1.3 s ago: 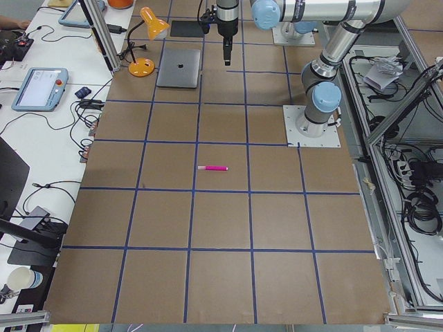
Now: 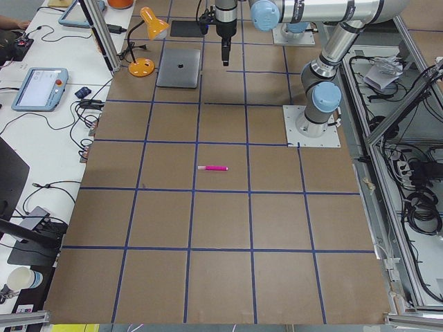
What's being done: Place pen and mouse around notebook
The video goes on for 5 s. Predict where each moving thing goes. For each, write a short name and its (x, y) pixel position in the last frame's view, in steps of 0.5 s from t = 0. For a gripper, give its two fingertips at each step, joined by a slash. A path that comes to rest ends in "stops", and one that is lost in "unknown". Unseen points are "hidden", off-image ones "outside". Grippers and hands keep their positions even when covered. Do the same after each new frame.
pink pen: (213, 168) (213, 168) (213, 168) (213, 168) (213, 168) (213, 168) (213, 168) (213, 168) (208, 162) (203, 154) (197, 145)
white computer mouse: (221, 8) (221, 8) (221, 8) (221, 8) (221, 8) (220, 7) (213, 7) (207, 6) (200, 11) (194, 18) (188, 26)
right gripper: (226, 66)/(226, 62) (226, 93)/(226, 88) (227, 119)/(227, 114) (227, 144)/(227, 139) (221, 159)/(221, 153) (216, 172)/(216, 165) (216, 173)/(216, 166) (215, 173)/(215, 167) (212, 167)/(211, 161) (206, 157)/(206, 153) (201, 147)/(200, 144)
left gripper: outside outside outside (217, 5)/(217, 1) (219, 8)/(219, 3) (220, 10)/(220, 5) (213, 10)/(213, 5) (206, 10)/(206, 4) (199, 15)/(199, 9) (192, 22)/(193, 16) (186, 29)/(186, 23)

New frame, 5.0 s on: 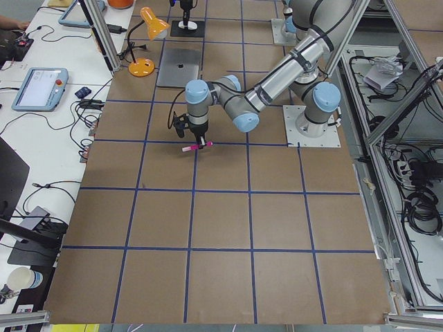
pink pen: (197, 146) (198, 118) (199, 92) (204, 83) (210, 74) (215, 68) (216, 71) stops
right gripper: (201, 148)/(200, 145) (201, 119)/(200, 116) (202, 92)/(200, 90) (207, 83)/(205, 81) (213, 74)/(210, 73) (217, 67)/(214, 66) (219, 70)/(215, 69) (220, 69)/(214, 67) (215, 73)/(209, 74) (207, 79)/(204, 83) (208, 71)/(206, 75)
left gripper: (186, 29)/(186, 23) (187, 23)/(187, 17) (188, 17)/(188, 12) outside outside outside outside outside outside outside outside

